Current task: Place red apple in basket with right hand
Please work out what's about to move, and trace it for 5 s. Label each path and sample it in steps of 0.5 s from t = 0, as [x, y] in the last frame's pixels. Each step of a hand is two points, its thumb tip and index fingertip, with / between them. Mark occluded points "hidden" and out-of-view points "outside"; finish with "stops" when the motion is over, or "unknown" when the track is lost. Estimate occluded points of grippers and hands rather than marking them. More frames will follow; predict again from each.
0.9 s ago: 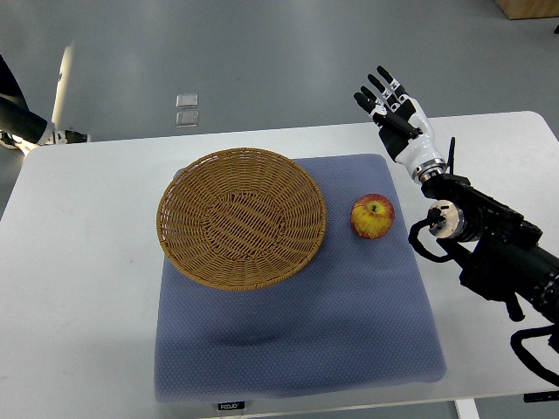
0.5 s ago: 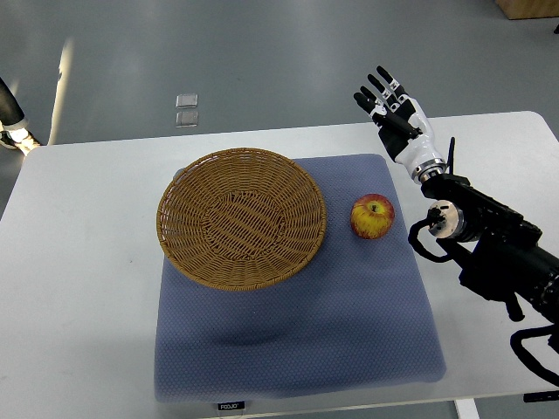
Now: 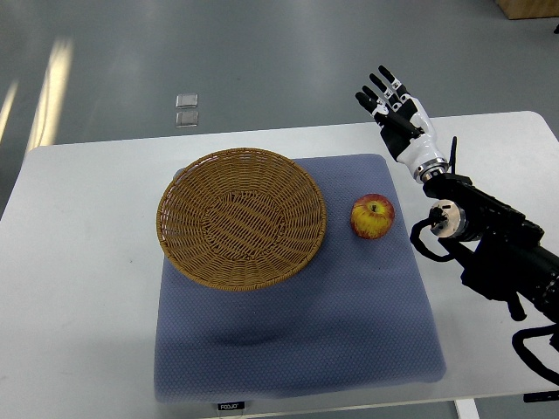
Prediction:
red-yellow apple: [373, 216] [373, 216] [373, 216] [373, 216] [373, 216] [373, 216] [373, 216] [373, 217] [375, 220] [356, 173] [303, 191]
white and black robot hand: [357, 94]/[363, 87] [356, 83]/[364, 76] [353, 62]/[363, 46] [342, 105]/[328, 52] [377, 169]/[319, 129] [386, 194]/[328, 159] [395, 219]/[337, 190] [400, 237]/[343, 211] [392, 235]/[350, 218] [373, 188]/[329, 170] [322, 206]/[275, 189]

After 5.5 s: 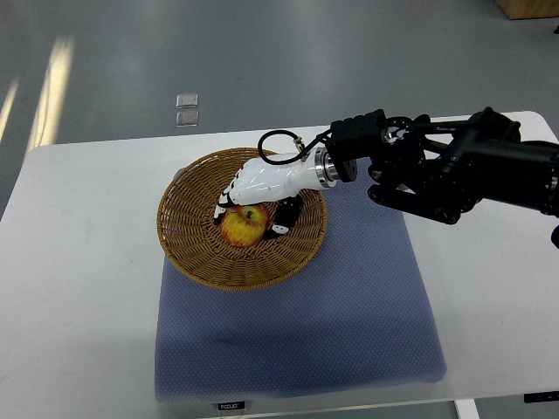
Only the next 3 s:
white and black robot hand: [266, 237]/[216, 222] [270, 238]/[215, 218] [273, 230]/[213, 203] [271, 171]/[221, 133] [275, 74]/[289, 18] [340, 49]/[363, 37] [341, 70]/[349, 60]

